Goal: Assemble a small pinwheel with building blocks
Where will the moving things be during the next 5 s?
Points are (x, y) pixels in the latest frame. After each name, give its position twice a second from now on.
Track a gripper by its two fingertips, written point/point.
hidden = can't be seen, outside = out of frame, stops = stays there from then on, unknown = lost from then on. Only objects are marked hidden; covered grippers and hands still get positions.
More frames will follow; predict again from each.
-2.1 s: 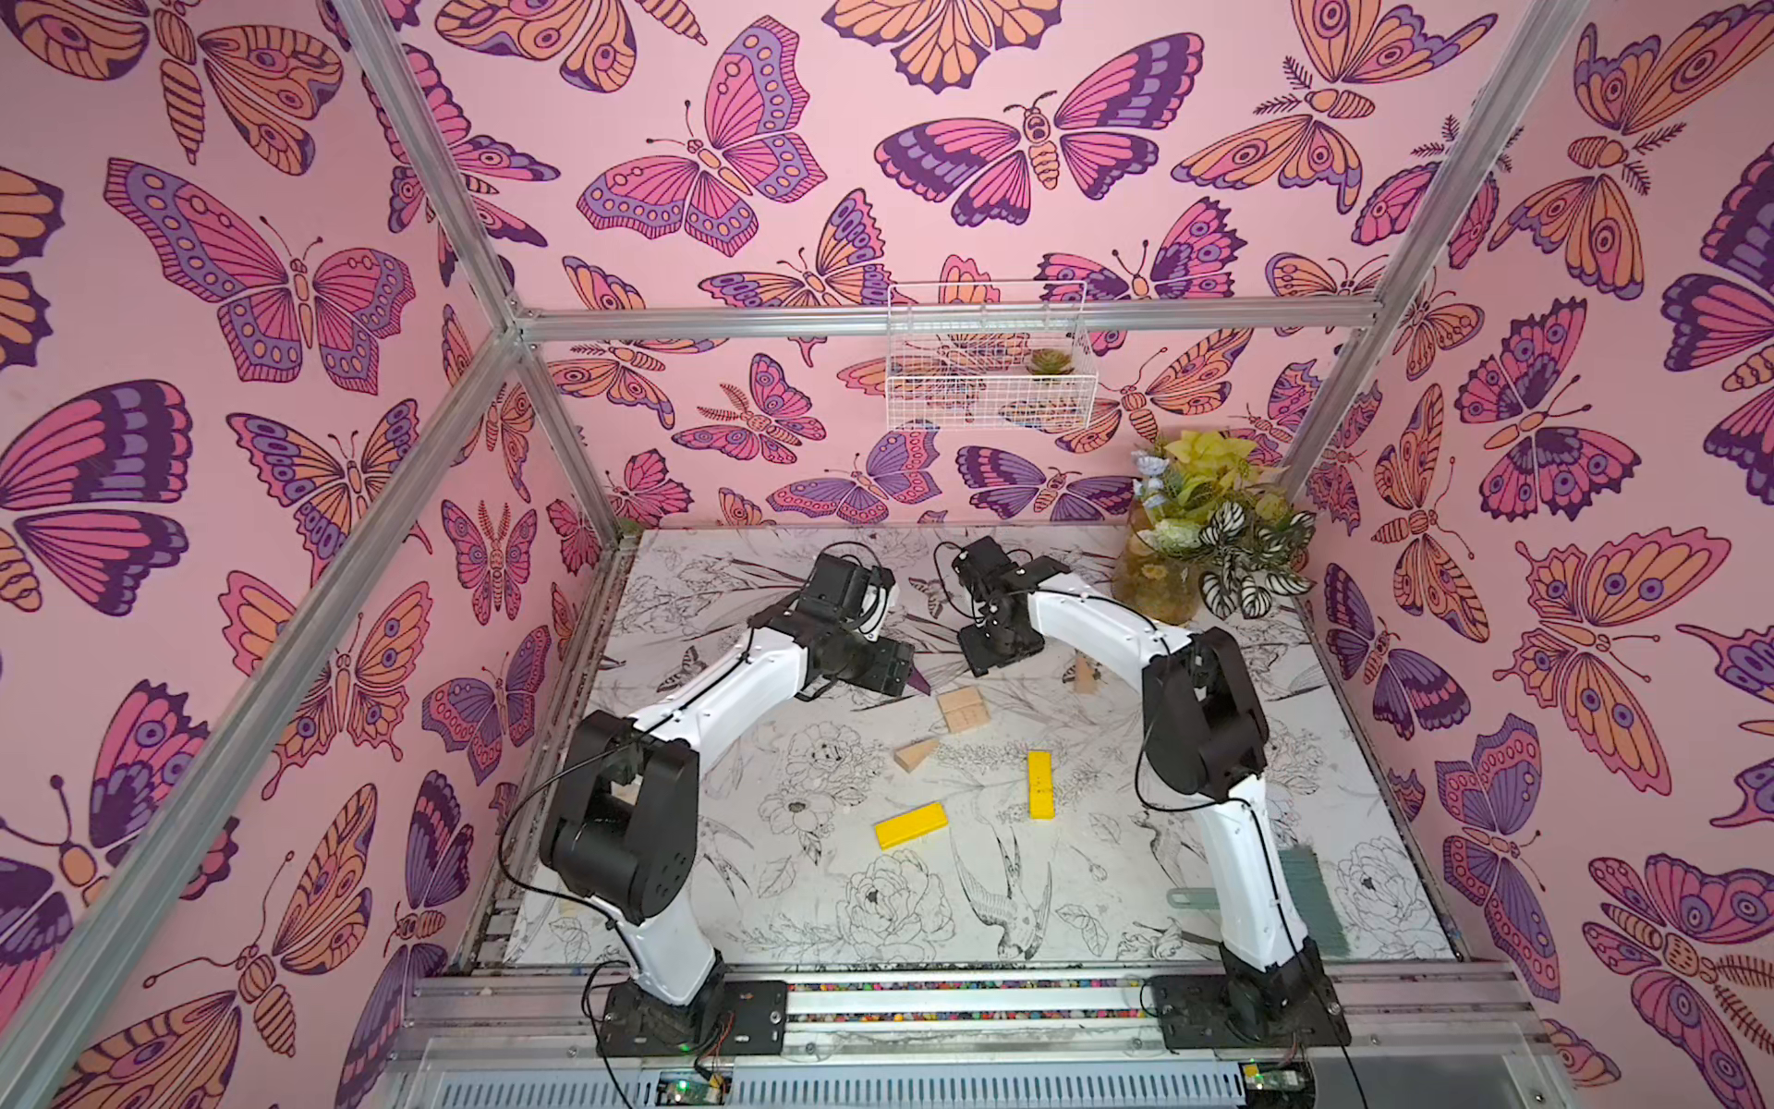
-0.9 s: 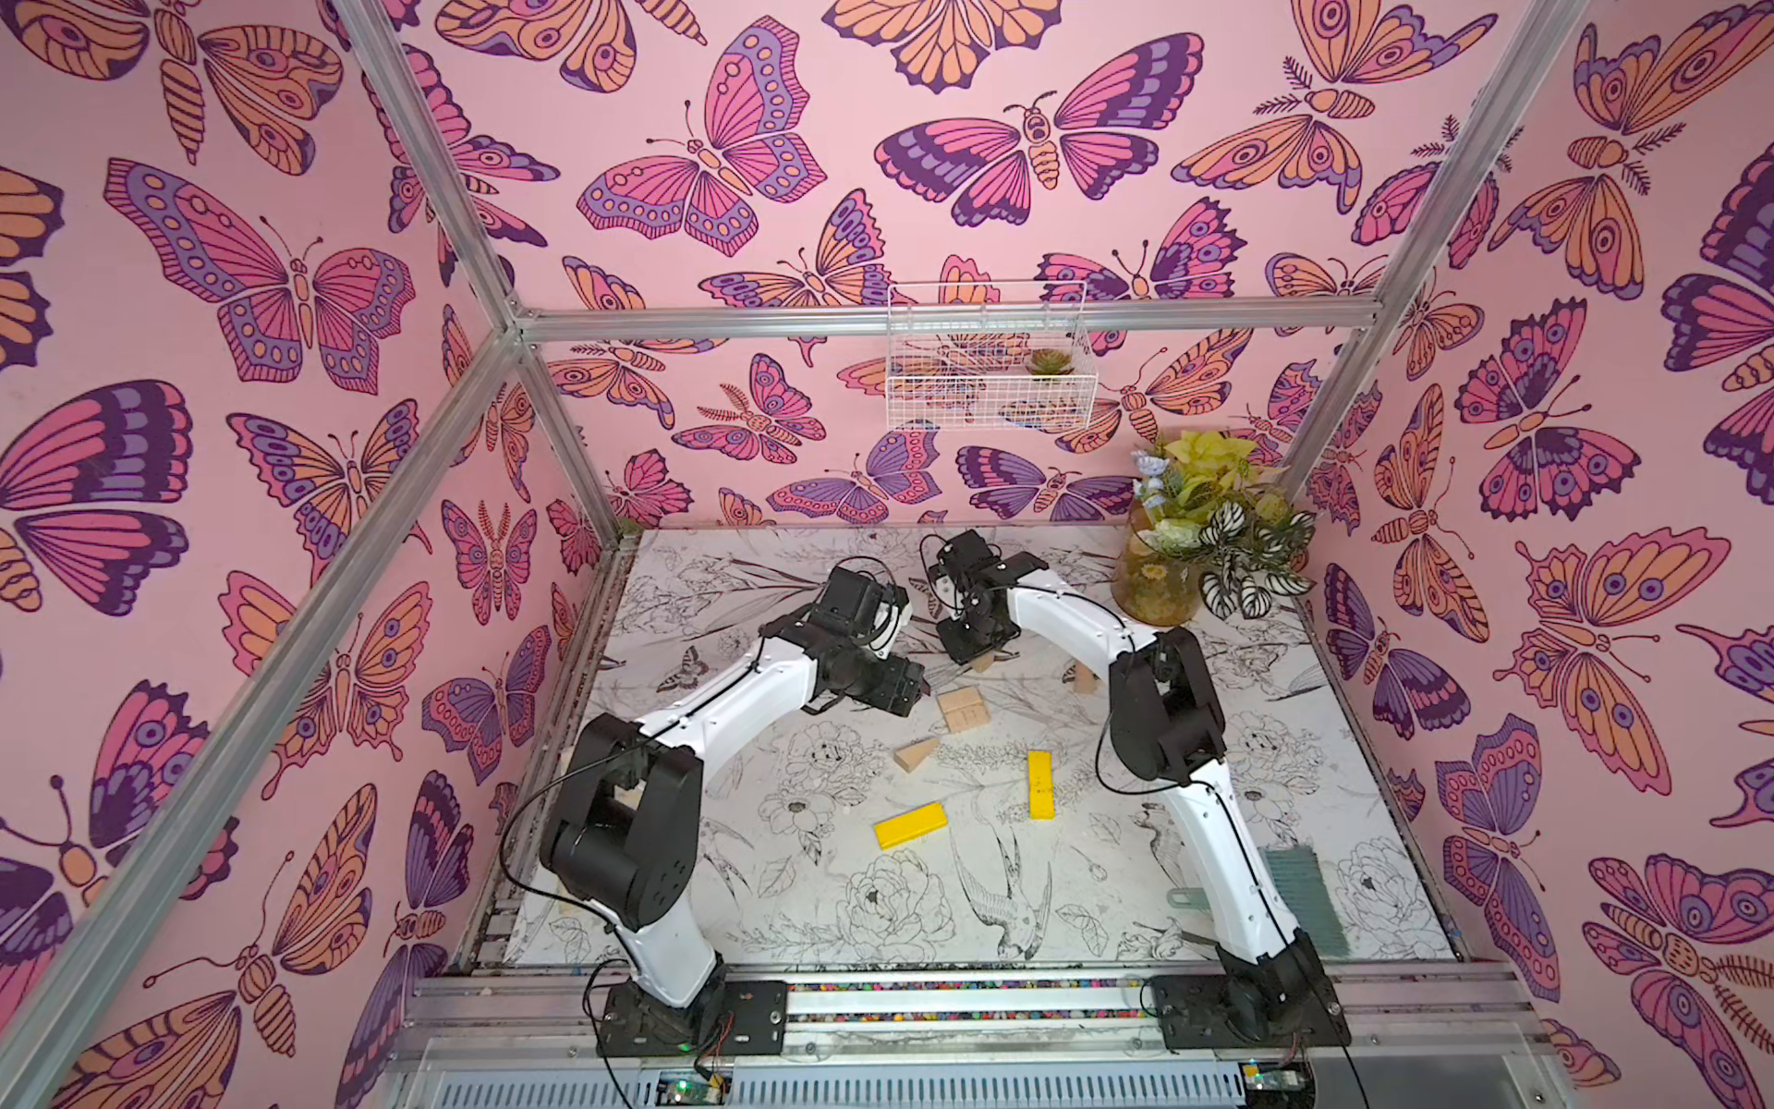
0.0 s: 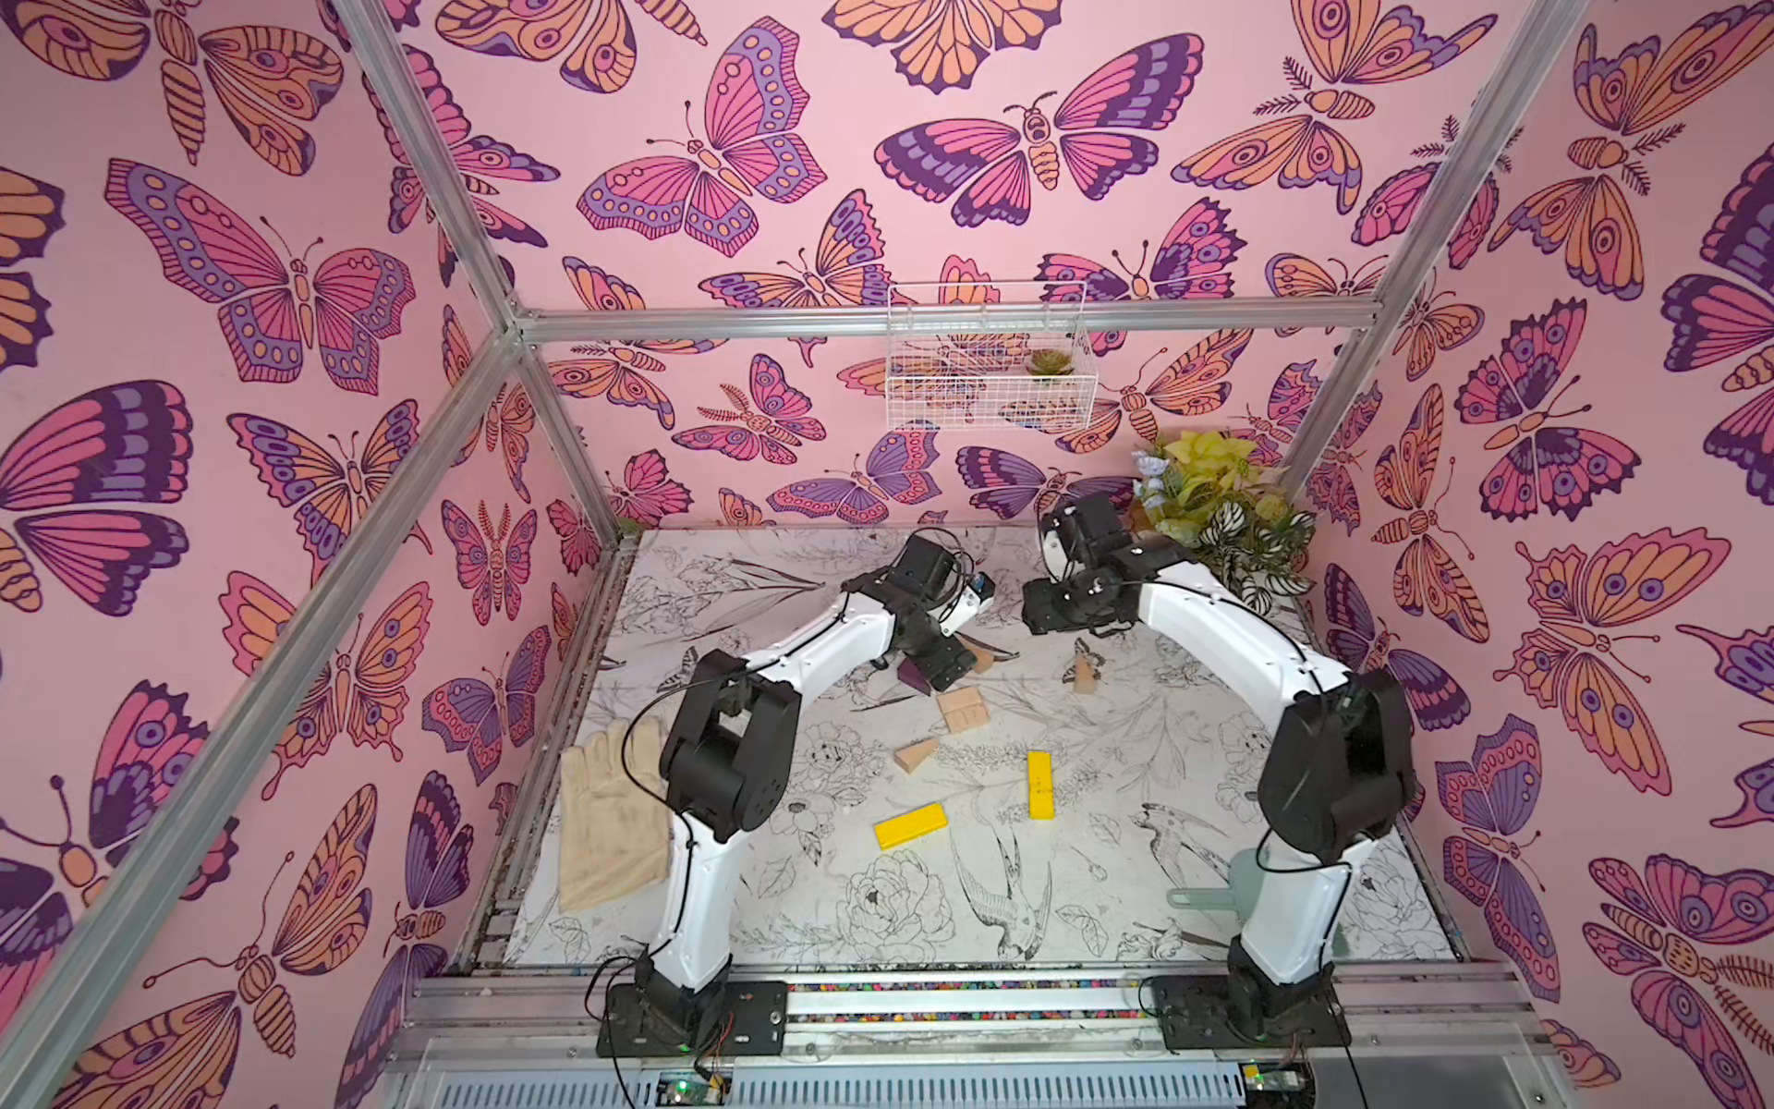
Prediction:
robot's left gripper: (931, 632)/(965, 674) (944, 629)/(966, 677) (957, 620)/(978, 665) (965, 637)/(983, 666) (968, 643)/(984, 656) (972, 649)/(984, 654) (981, 663)/(990, 666) (978, 664)/(998, 671) (963, 667)/(997, 677) (919, 631)/(965, 639) (873, 674)/(930, 680)
robot's right gripper: (1023, 616)/(1059, 612) (1083, 645)/(1123, 647) (1103, 674)/(1144, 678) (1105, 676)/(1146, 681) (1107, 689)/(1147, 694) (1107, 693)/(1146, 698) (1108, 696)/(1147, 701) (1109, 700)/(1148, 705) (1098, 682)/(1138, 686) (1071, 667)/(1108, 667) (1069, 670)/(1092, 667)

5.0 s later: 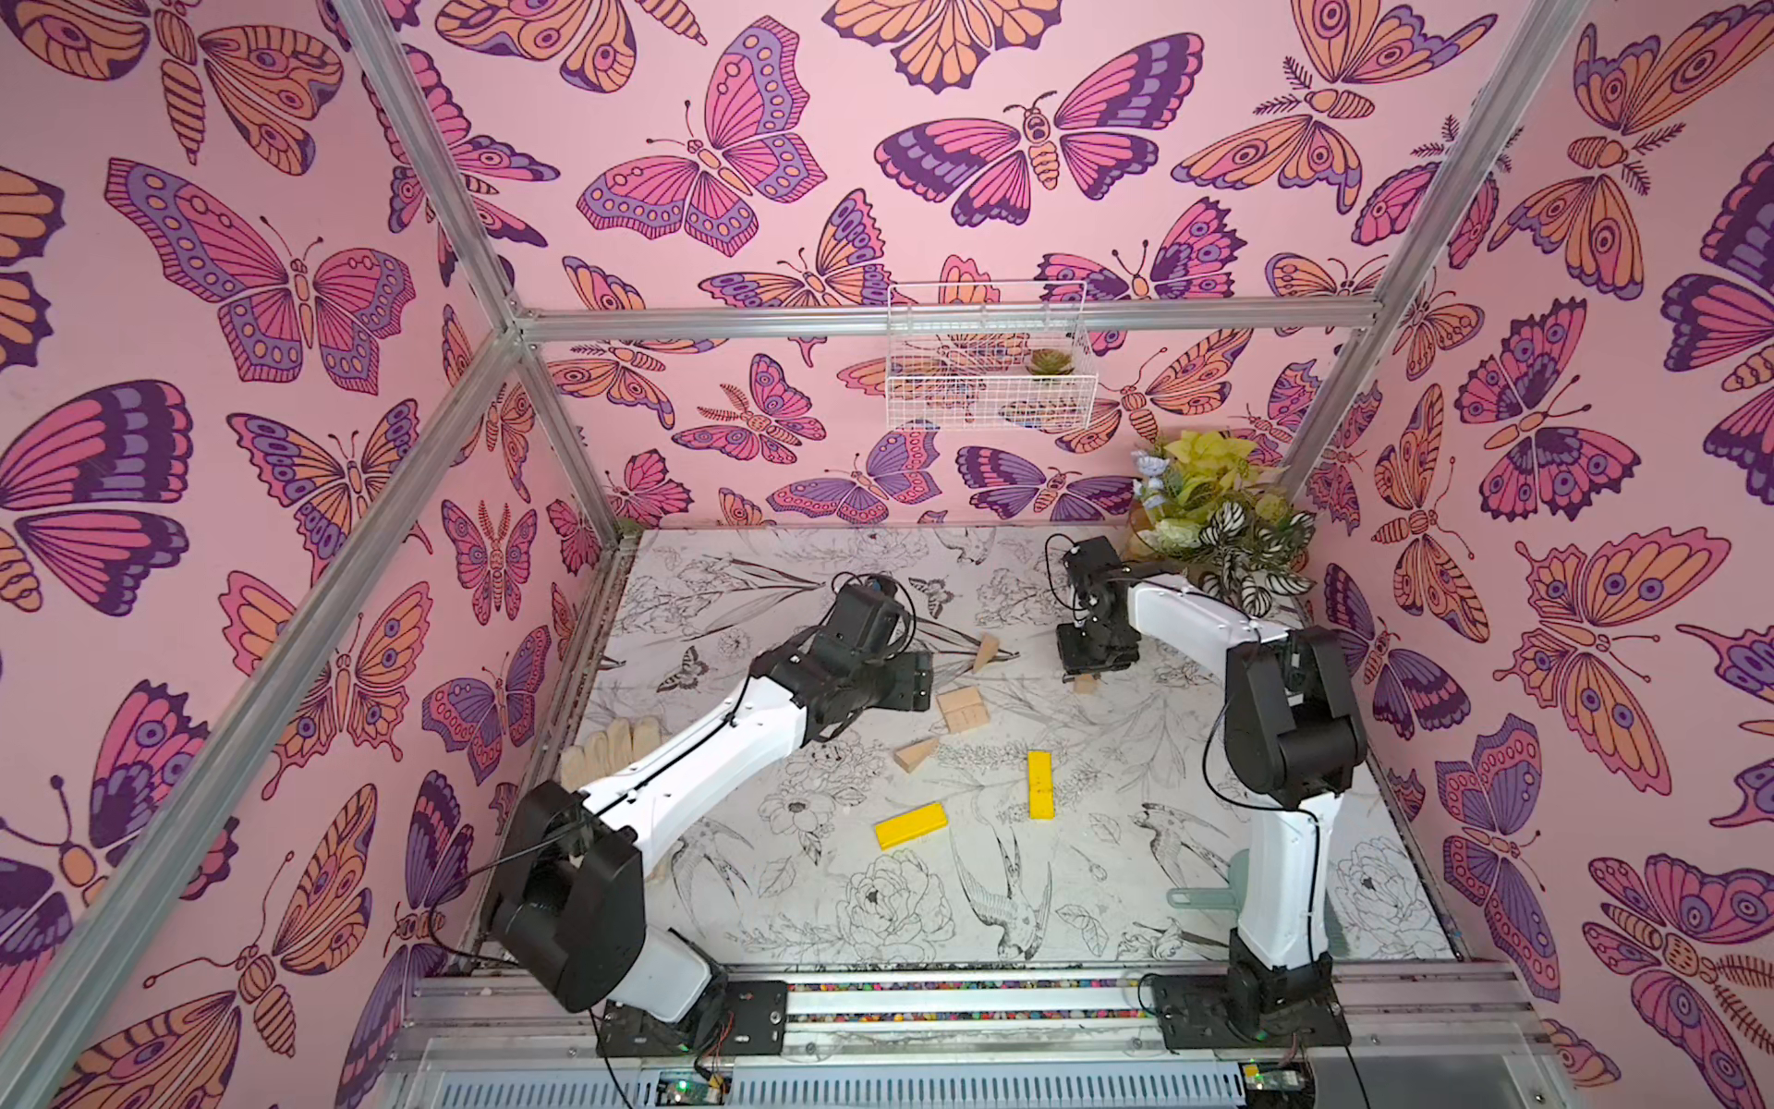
wooden wedge block: (1084, 671) (1067, 681) hidden hidden hidden (1031, 710) (1029, 718) (1028, 723) (1028, 724) (1028, 724) hidden
robot's left gripper: (875, 671)/(932, 676) (862, 695)/(919, 699) (861, 703)/(918, 706) (860, 705)/(917, 708) (861, 706)/(919, 709) (860, 707)/(919, 710) (860, 709)/(921, 712) (864, 709)/(926, 713) (853, 704)/(922, 707) (812, 675)/(884, 672) (816, 706)/(886, 704)
robot's right gripper: (1068, 669)/(1094, 666) (1060, 677)/(1071, 675) (1020, 709)/(1030, 703) (1014, 737)/(1035, 720) (1031, 727)/(1057, 709) (1020, 721)/(1047, 701) (996, 715)/(1015, 698) (997, 728)/(1013, 714) (990, 688)/(1015, 669) (1037, 784)/(1071, 771) (1026, 787)/(1055, 783)

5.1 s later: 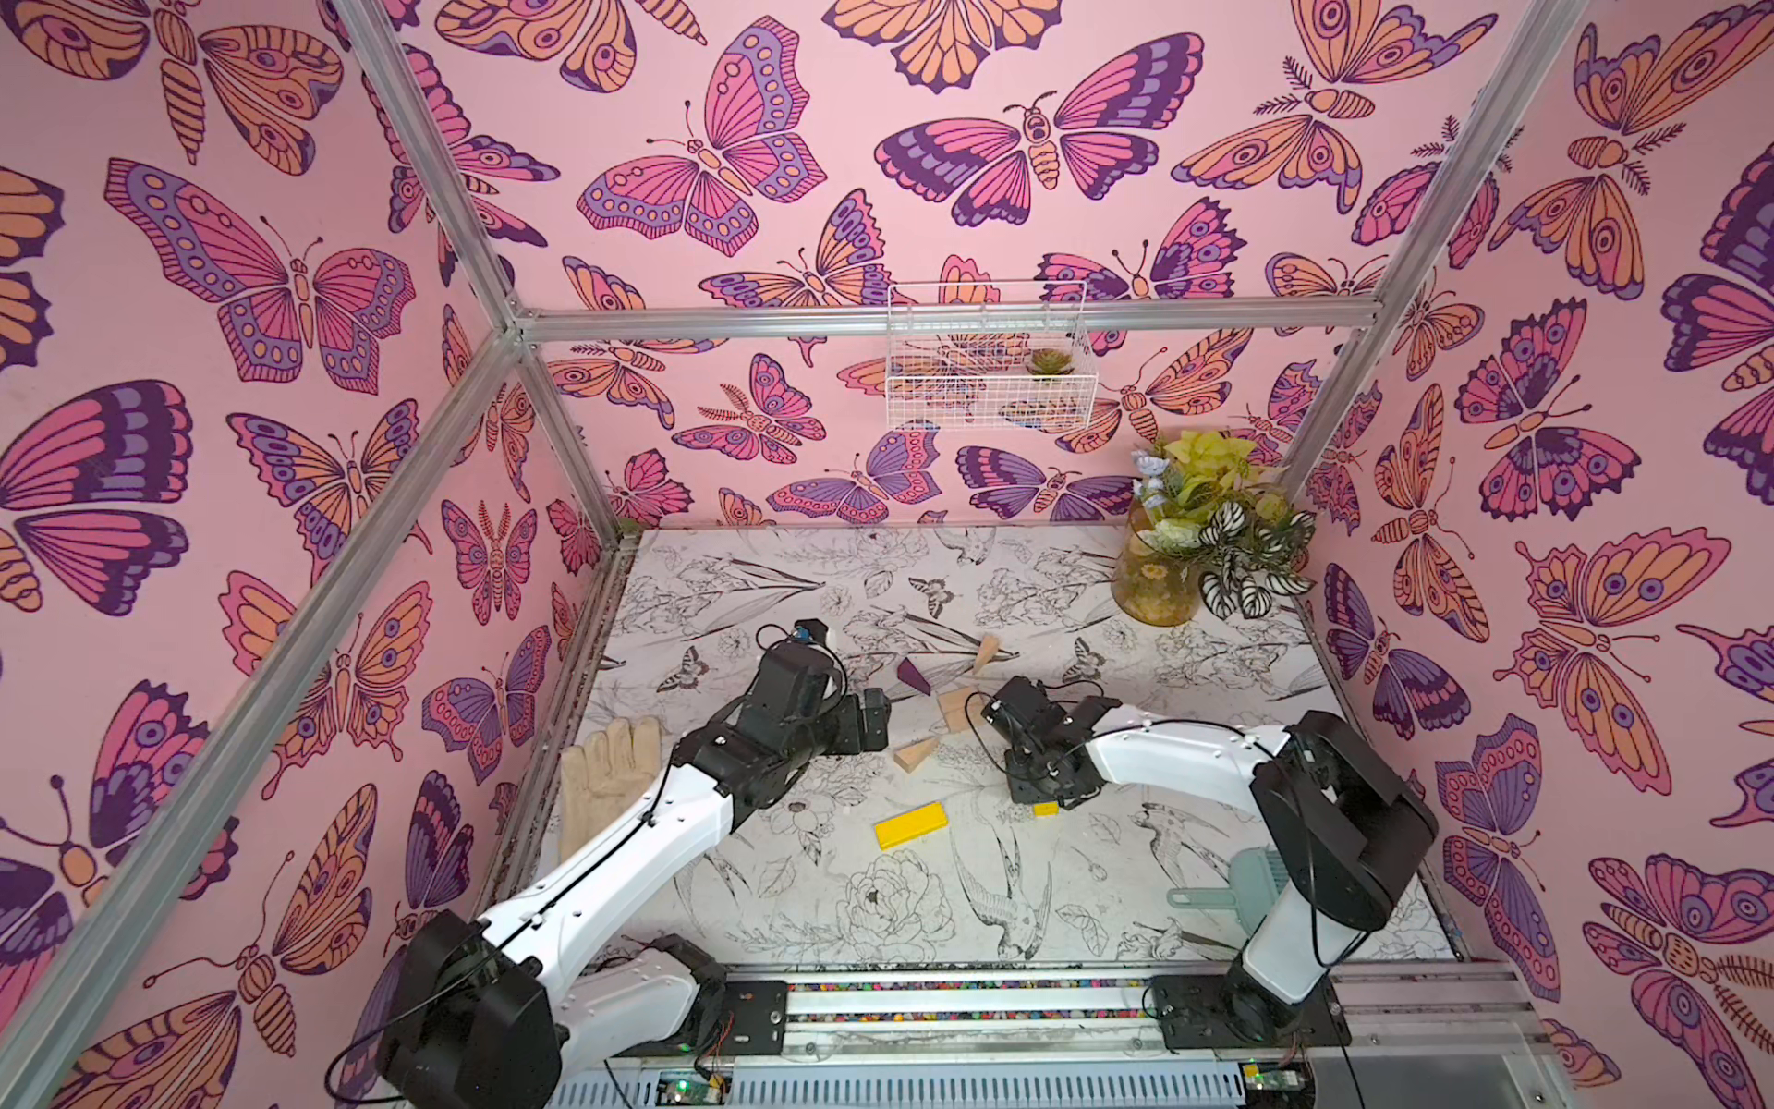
yellow rectangular block: (1039, 785) (1011, 774) (986, 765) (984, 762) (982, 760) (981, 760) (981, 760) (981, 760) hidden hidden hidden
robot's left gripper: (817, 707)/(887, 704) (815, 713)/(884, 710) (813, 713)/(883, 711) (813, 714)/(883, 711) (814, 714)/(883, 711) (816, 714)/(885, 712) (814, 714)/(883, 711) (762, 722)/(830, 701) (757, 745)/(823, 721) stops
robot's right gripper: (1028, 785)/(1047, 782) (989, 762)/(1009, 758) (967, 768)/(986, 764) (970, 764)/(989, 760) (969, 762)/(988, 758) (966, 763)/(990, 758) (959, 743)/(996, 734) (919, 810)/(944, 777) (912, 846)/(926, 803) (913, 839)/(919, 820) (953, 827)/(970, 814)

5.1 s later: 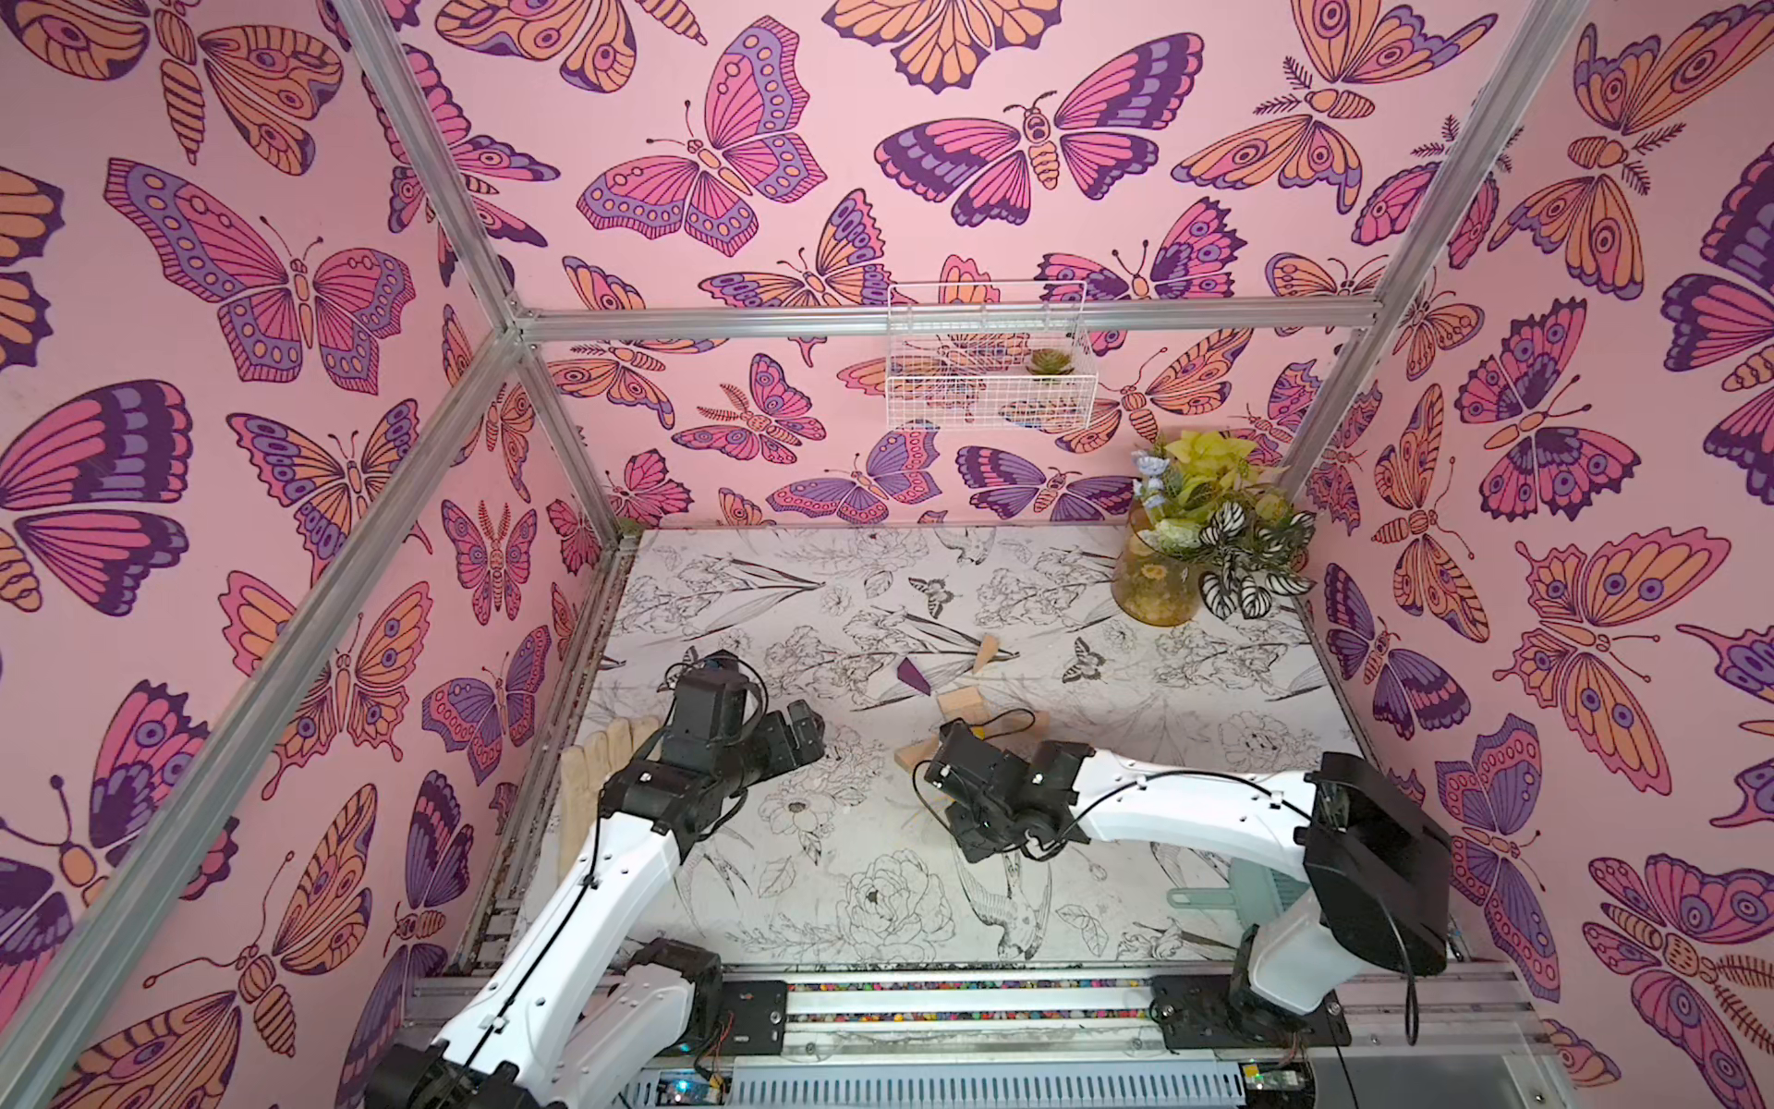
robot's left gripper: (754, 747)/(819, 722) (764, 752)/(828, 728) (765, 752)/(829, 728) (765, 752)/(829, 728) (766, 752)/(830, 728) (766, 752)/(830, 728) (768, 753)/(831, 729) (768, 754)/(831, 729) (768, 754)/(831, 729) (766, 756)/(830, 732) (697, 718)/(771, 708)
robot's right gripper: (965, 829)/(984, 819) (987, 836)/(1008, 831) (989, 834)/(1010, 829) (984, 831)/(1005, 827) (987, 829)/(1010, 824) (989, 826)/(1010, 822) (989, 826)/(1010, 821) (983, 822)/(1013, 815) (1006, 796)/(1021, 793) (1040, 844)/(1042, 844) (1158, 705)/(1179, 708)

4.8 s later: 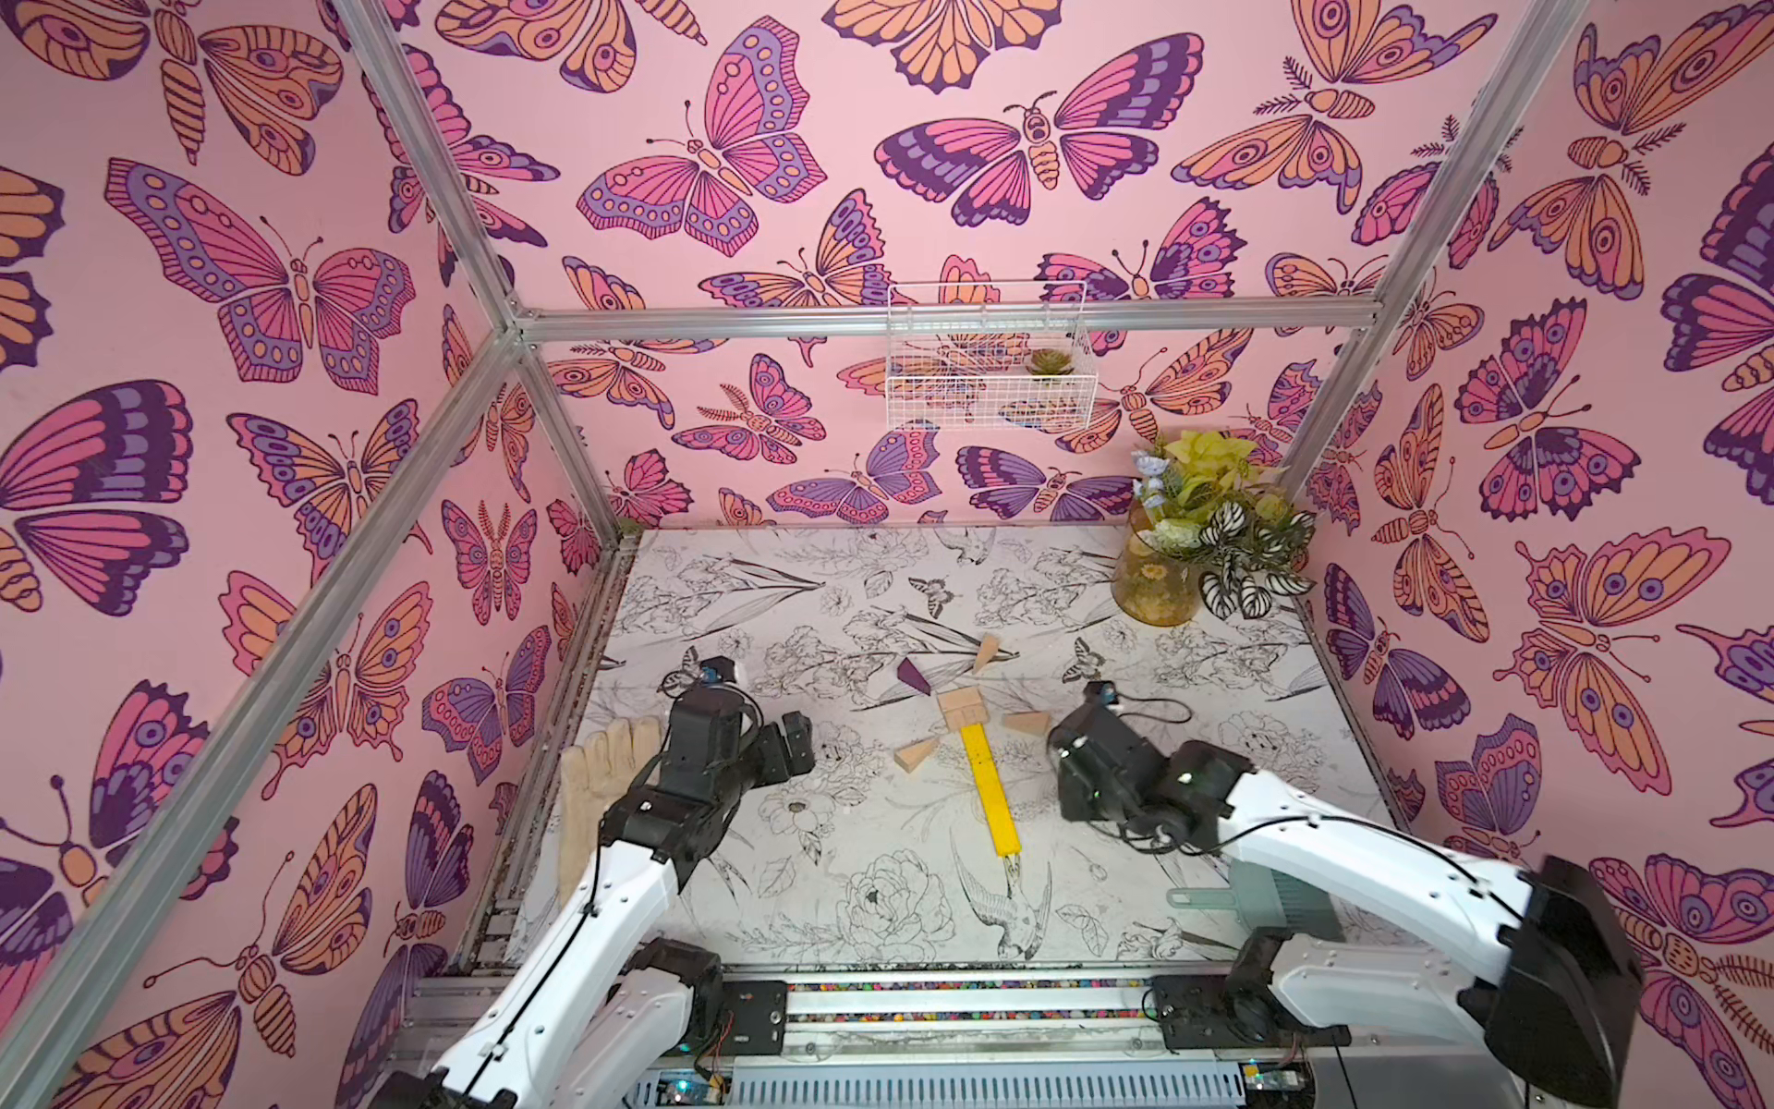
robot's left gripper: (736, 739)/(805, 723) (683, 720)/(753, 711) (692, 688)/(759, 683) stops
robot's right gripper: (1078, 780)/(1081, 780) (1164, 711)/(1237, 720) (1158, 683)/(1226, 690) (1156, 674)/(1223, 680) (1156, 673)/(1223, 680) (1164, 680)/(1232, 689) (1167, 665)/(1235, 676) (1165, 666)/(1234, 676) (1163, 656)/(1230, 665) (1160, 665)/(1227, 673) (1162, 674)/(1229, 682)

